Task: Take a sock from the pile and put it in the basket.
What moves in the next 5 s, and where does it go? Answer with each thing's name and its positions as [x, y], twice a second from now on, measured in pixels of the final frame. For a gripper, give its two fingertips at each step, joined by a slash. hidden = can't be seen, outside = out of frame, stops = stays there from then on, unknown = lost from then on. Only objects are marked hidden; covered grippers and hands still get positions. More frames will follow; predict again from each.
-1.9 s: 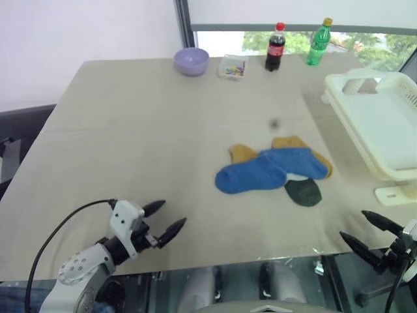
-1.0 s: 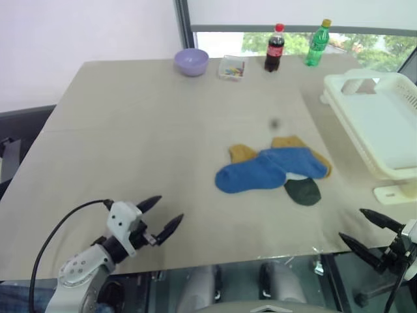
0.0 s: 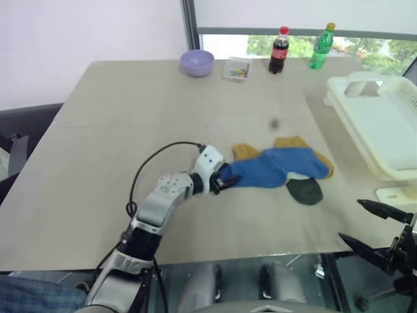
blue sock: [253, 174] [230, 189] [201, 209] [187, 220] stops
blue sock: [294, 162] [290, 161] [289, 160] [289, 160] [294, 161] [296, 161] [296, 161] [295, 161] [284, 162] [243, 169] [210, 171]
left gripper: [231, 164]/[240, 177] [210, 184]/[215, 191] [182, 207]/[186, 211] [164, 214]/[172, 229] [192, 185]/[199, 201] [251, 159]/[259, 176] [277, 148]/[285, 161] [278, 151]/[280, 155] [267, 155]/[269, 158] [223, 168]/[225, 171] [190, 171]/[193, 174]
right gripper: [338, 233]/[357, 200] [337, 232]/[357, 200] [331, 229]/[351, 198] [327, 228]/[346, 196] [324, 224]/[344, 193] [325, 223]/[346, 192] [326, 221]/[348, 192] [326, 219]/[349, 191] [326, 219]/[349, 190] [324, 220]/[346, 191] [317, 222]/[335, 191]

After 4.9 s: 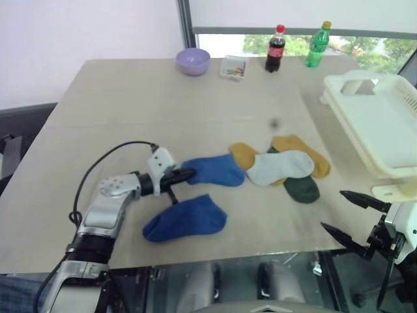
blue sock: [188, 220] [182, 223] [179, 224] stops
blue sock: [214, 170] [195, 173] [185, 169] [192, 176] [192, 178] [190, 183] [190, 184] [193, 182] [195, 181] [197, 181] [193, 177]
light grey sock: [280, 167] [275, 165] [273, 164] [273, 164] [273, 164] [273, 164] [273, 164] [273, 164] stops
mustard yellow sock: [255, 165] [249, 164] stops
mustard yellow sock: [302, 155] [296, 153] [294, 152] [294, 152] [294, 152] [294, 152] [294, 152] [293, 152] stops
dark green sock: [295, 179] [290, 177] [287, 176] [287, 176] [287, 176] [287, 176] [287, 176] [287, 176] [285, 174] stops
left gripper: [195, 170]/[197, 173] [172, 173]/[176, 180] [161, 165]/[166, 172] [167, 174]/[172, 182] [169, 177]/[173, 186] [161, 197]/[165, 206] [156, 197]/[162, 206] [165, 182]/[172, 190] [164, 173]/[179, 186] [170, 177]/[179, 185] [169, 184]/[172, 186]
right gripper: [321, 222]/[339, 192] [302, 223]/[319, 189] [255, 187]/[272, 162] [218, 184]/[235, 166] [219, 186]/[224, 180] [217, 194]/[219, 190] [215, 195]/[218, 192] [218, 192]/[220, 189] [221, 192]/[223, 189] [223, 192]/[225, 188] [220, 184]/[222, 181]

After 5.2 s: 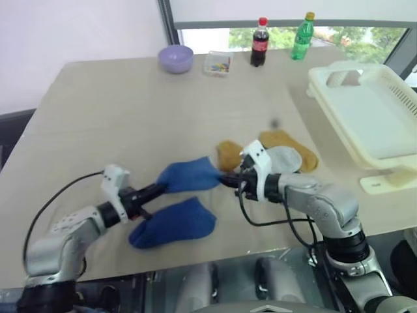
blue sock: [175, 224] [175, 224] [175, 224] [183, 212] [200, 197] [207, 190] stops
blue sock: [190, 175] [173, 204] [174, 218] [184, 210] [202, 196] [208, 189] stops
left gripper: [165, 185]/[168, 187] [147, 217]/[150, 220] [148, 229]/[151, 232] [168, 224]/[171, 227] [188, 209]/[192, 211] [192, 200]/[194, 202] [194, 198]/[196, 201] [194, 198]/[197, 200] [175, 180]/[188, 191] [170, 189]/[185, 203] [178, 197]/[195, 209]
right gripper: [218, 180]/[220, 177] [209, 204]/[211, 201] [207, 223]/[209, 219] [214, 219]/[216, 216] [232, 200]/[237, 192] [235, 182]/[247, 165] [210, 198]/[212, 175] [214, 194]/[220, 176] [214, 198]/[219, 178] stops

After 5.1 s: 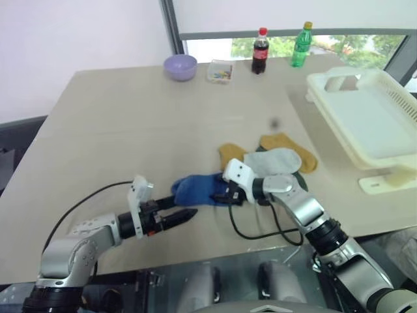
blue sock: [205, 190] [207, 188] [204, 188] [204, 188] [204, 188] [206, 188] [214, 187] [226, 182] [233, 183] stops
blue sock: [206, 188] [207, 186] [205, 186] [205, 187] [205, 188] [207, 188] [214, 185] [226, 181] [233, 182] stops
left gripper: [180, 198]/[198, 210] [192, 183]/[196, 186] [183, 182]/[187, 184] [188, 181]/[192, 184] [191, 171]/[194, 173] [197, 185]/[200, 188] [205, 181]/[208, 184] [219, 177]/[223, 180] [224, 178]/[230, 184] [228, 179]/[235, 187] [229, 179]/[235, 188]
right gripper: [211, 197]/[216, 177] [207, 196]/[212, 177] [205, 197]/[210, 177] [205, 197]/[210, 177] [205, 196]/[210, 177] [205, 197]/[211, 177] [211, 198]/[214, 177] [225, 196]/[228, 177] [241, 170]/[254, 150] [241, 165]/[258, 148] [234, 184]/[249, 168]

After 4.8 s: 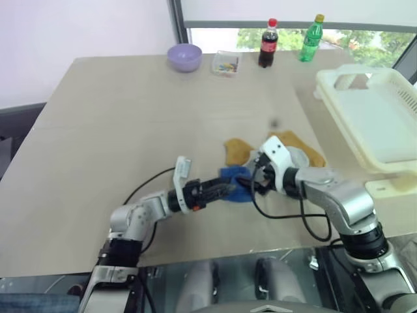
blue sock: [236, 184] [233, 186] [233, 185] [233, 183] [233, 184] [231, 184] [231, 185] [235, 181] [256, 164] [316, 150] [385, 137]
blue sock: [236, 183] [233, 185] [233, 184] [233, 183] [233, 183] [231, 183] [231, 184] [235, 180] [256, 163] [315, 149] [385, 136]
light grey sock: [275, 162] [270, 161] [270, 158] [278, 151] [278, 149] [278, 149] [278, 149] [279, 149] [285, 150] stops
mustard yellow sock: [247, 163] [245, 160] [246, 156] [255, 147] [257, 145] [257, 145] [257, 145] [258, 145] [263, 144] stops
mustard yellow sock: [296, 149] [292, 149] [292, 148] [301, 143] [302, 143] [301, 143] [301, 143] [302, 143] [308, 143] stops
dark green sock: [288, 173] [284, 171] [284, 169] [290, 163] [289, 162] [289, 162] [289, 162] [290, 162] [295, 163] stops
left gripper: [231, 179]/[237, 187] [226, 181]/[232, 190] [227, 181]/[232, 190] [228, 181]/[233, 191] [228, 182]/[233, 191] [224, 182]/[231, 191] [221, 181]/[229, 191] [218, 177]/[225, 191] [224, 170]/[234, 193] [244, 156]/[255, 182] [266, 140]/[279, 169]
right gripper: [235, 179]/[250, 165] [233, 191]/[248, 171] [230, 184]/[245, 170] [228, 178]/[241, 170] [226, 183]/[238, 174] [223, 192]/[231, 185] [223, 192]/[228, 188] [227, 188]/[230, 185] [249, 170]/[252, 167] [311, 152]/[313, 148] [383, 132]/[385, 128]

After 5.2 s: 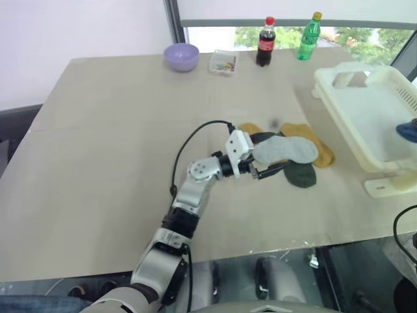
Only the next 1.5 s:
blue sock: [413, 132] [403, 130] [398, 127] [396, 125]
blue sock: [412, 131] [403, 129] [398, 126] [395, 125]
left gripper: [276, 134]/[289, 164] [264, 136]/[278, 165] [250, 140]/[264, 167] [236, 145]/[250, 171]
right gripper: [412, 125]/[414, 121] [380, 135]/[391, 123] [351, 153]/[375, 133] [330, 172]/[358, 147]

